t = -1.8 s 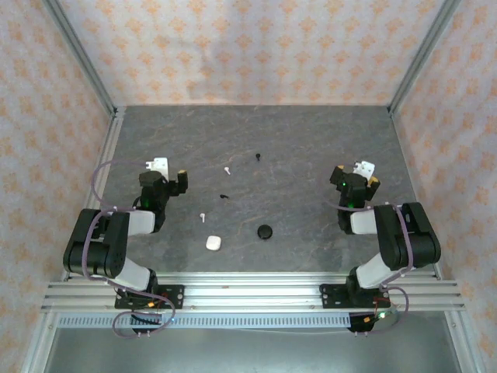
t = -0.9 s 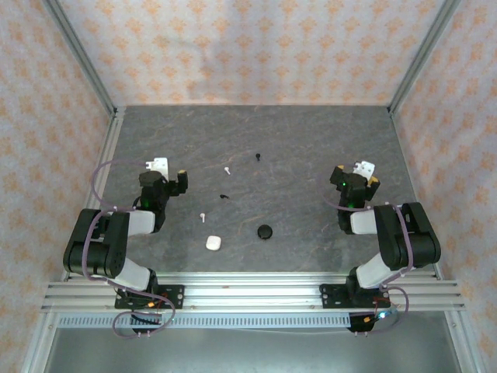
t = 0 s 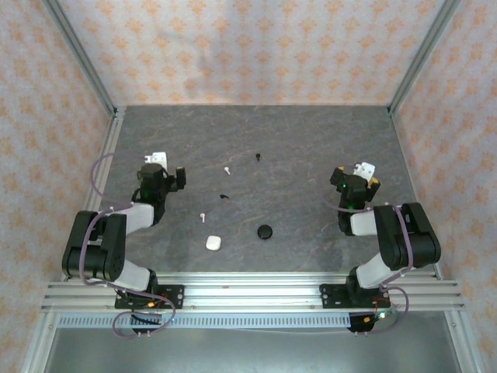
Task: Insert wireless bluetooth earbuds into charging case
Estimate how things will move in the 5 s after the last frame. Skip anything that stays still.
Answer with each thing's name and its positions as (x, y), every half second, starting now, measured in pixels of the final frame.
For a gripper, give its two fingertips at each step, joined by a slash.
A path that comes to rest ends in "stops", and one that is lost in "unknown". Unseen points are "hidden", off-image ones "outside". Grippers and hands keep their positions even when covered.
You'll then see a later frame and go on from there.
white charging case: (214, 243) (214, 243) (214, 243) (214, 243) hidden hidden hidden hidden hidden hidden (255, 167)
robot's left gripper: (152, 168)/(179, 167) (146, 166)/(174, 165) (196, 207)/(220, 212) (204, 236)/(224, 242) (207, 240)/(225, 245) (209, 242)/(219, 245) (233, 212)/(242, 217) (252, 188)/(261, 194) (254, 186)/(263, 192) (249, 180)/(262, 187) (238, 171)/(258, 176)
robot's right gripper: (341, 171)/(369, 175) (338, 145)/(367, 150) (284, 158)/(308, 156) (272, 171)/(294, 172) (270, 170)/(292, 171) (267, 173)/(288, 175) (260, 182)/(276, 186) (252, 182)/(261, 188) (254, 186)/(259, 188) (254, 181)/(254, 182) (254, 172)/(254, 173)

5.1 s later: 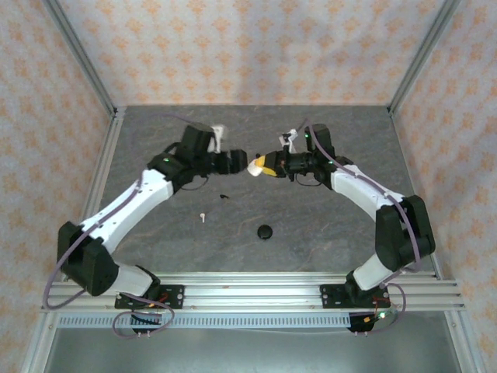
white charging case: (255, 167) (257, 142) (259, 137) (260, 135) (262, 132) (259, 145) (256, 170) (254, 177) (252, 171) (249, 146) (246, 124)
robot's left gripper: (227, 160)/(247, 159) (226, 144)/(236, 135) (251, 142)/(257, 133) (258, 137)/(260, 133) (259, 133)/(261, 132) (255, 143)/(257, 144) (253, 173)/(254, 174) (254, 175)/(255, 177) (250, 170)/(251, 174) (213, 135)/(225, 139) (221, 126)/(226, 121)
robot's right gripper: (258, 167)/(259, 167) (261, 142)/(261, 143) (261, 139)/(261, 139) (262, 137)/(262, 138) (262, 133)/(264, 136) (281, 137)/(289, 133) (263, 171)/(267, 164) (261, 182)/(262, 176) (257, 178)/(257, 177) (251, 161)/(252, 160) (248, 130)/(249, 130)

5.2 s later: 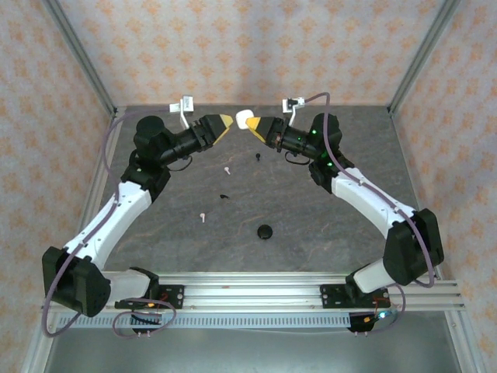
white charging case: (245, 119) (246, 116) (248, 117) (251, 121) (253, 125) (250, 126) (247, 128) (247, 129) (247, 130) stops
robot's left gripper: (229, 124)/(233, 119) (245, 124)/(247, 120) (248, 117)/(248, 116) (247, 122)/(248, 122) (250, 131)/(251, 131) (245, 137)/(249, 137) (242, 133)/(245, 133) (245, 133)/(248, 132) (251, 135)/(251, 135) (249, 142)/(250, 142) (247, 141)/(249, 142)

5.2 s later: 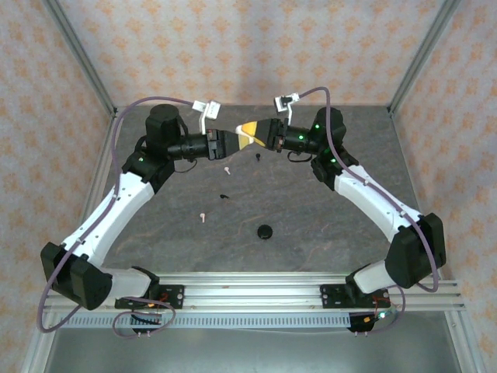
white charging case: (245, 134) (246, 134) (242, 145) (237, 155) (210, 162) (183, 178) (166, 198) (165, 207) (170, 207) (172, 205) (174, 204)
robot's left gripper: (245, 139)/(248, 140) (246, 137)/(247, 138) (243, 152)/(244, 153) (237, 163)/(238, 165) (218, 165)/(220, 167) (178, 186)/(181, 188) (168, 206)/(171, 208) (169, 214)/(172, 215) (171, 213)/(174, 215) (174, 210)/(177, 211) (176, 209)/(179, 210)
robot's right gripper: (244, 134)/(244, 134) (245, 133)/(245, 133) (243, 146)/(245, 145) (247, 144)/(252, 143) (254, 148)/(261, 149) (212, 190)/(219, 190) (193, 217)/(202, 216) (194, 215)/(203, 213) (202, 219)/(208, 218) stops

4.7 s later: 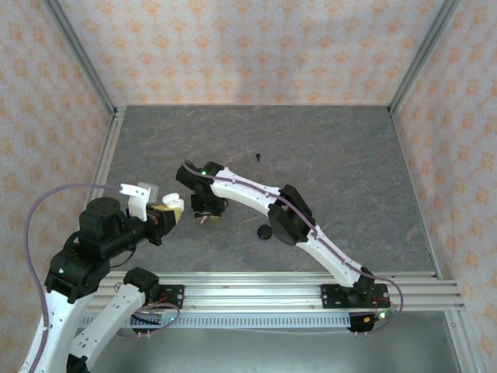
white charging case: (173, 204) (175, 203) (181, 199) (194, 187) (210, 172) (220, 164) (224, 165) (224, 166) stops
white earbud: (204, 219) (204, 220) (212, 214) (228, 197) hidden (246, 148) (228, 150) (220, 153) (219, 155) (219, 158) (220, 162)
robot's left gripper: (175, 209)/(178, 211) (176, 209)/(179, 210) (180, 207)/(183, 208) (193, 197)/(196, 198) (211, 175)/(213, 177) (221, 170)/(222, 173) (225, 171)/(227, 173) (224, 172)/(226, 175) stops
robot's right gripper: (201, 220)/(210, 217) (202, 221)/(206, 220) (212, 217)/(213, 217) (233, 202)/(233, 201) (237, 173)/(237, 173) (252, 151)/(252, 150) (230, 147)/(230, 146) (220, 153)/(220, 153) (219, 156)/(219, 155) (220, 159)/(221, 158) (222, 163)/(223, 163)

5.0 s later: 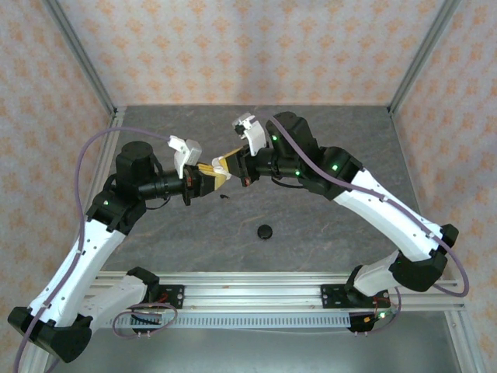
white charging case: (221, 169) (222, 170) (221, 169) (215, 169) (212, 172) (215, 172) (213, 172) (204, 176) (203, 177) (215, 174) (231, 169)
white earbud: (220, 162) hidden hidden (213, 168) (210, 171) (212, 171) (211, 171) (202, 176) (200, 176) (213, 173) (229, 169)
white earbud: hidden hidden hidden hidden (227, 170) (227, 170) (227, 170) (227, 170) hidden (266, 180) (282, 190)
robot's left gripper: (222, 174)/(223, 177) (222, 175)/(224, 178) (222, 174)/(224, 177) (216, 173)/(218, 176) (210, 178)/(212, 180) (216, 178)/(218, 180) (215, 176)/(217, 177) (204, 182)/(207, 184) (203, 182)/(205, 184) (213, 180)/(215, 182) (233, 174)/(235, 175)
robot's right gripper: (222, 163)/(222, 163) (221, 168)/(221, 167) (218, 173)/(223, 166) (236, 146)/(243, 141) (237, 160)/(245, 159) (223, 163)/(230, 162) (218, 166)/(226, 164) (218, 171)/(228, 168) (224, 172)/(227, 170) (247, 174)/(247, 174) (278, 191)/(282, 191)

